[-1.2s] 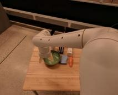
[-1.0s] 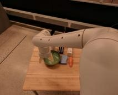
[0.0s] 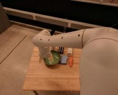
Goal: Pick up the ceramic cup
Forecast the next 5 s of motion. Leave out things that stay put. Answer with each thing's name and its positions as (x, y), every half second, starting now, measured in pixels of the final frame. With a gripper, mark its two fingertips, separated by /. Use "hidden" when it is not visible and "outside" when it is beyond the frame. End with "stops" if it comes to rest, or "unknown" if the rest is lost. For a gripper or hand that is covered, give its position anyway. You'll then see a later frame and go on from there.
robot's right gripper: (41, 62)/(53, 61) (41, 62)/(53, 61) (41, 61)/(53, 60) (41, 47)/(52, 44) (42, 46)/(53, 43) (44, 45)/(54, 42) (51, 41)/(60, 37) (52, 40)/(60, 37) (54, 39)/(63, 35) (53, 39)/(61, 36) (53, 41)/(61, 38)

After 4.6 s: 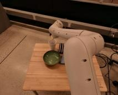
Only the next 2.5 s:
translucent white cup: (52, 44) (52, 44) (52, 44) (53, 44) (52, 41) (50, 36)
robot's right gripper: (52, 40)/(60, 37) (54, 42)/(62, 39) (55, 44)/(63, 42) (55, 44)/(60, 43) (56, 41)/(56, 41) (52, 35)/(53, 34)

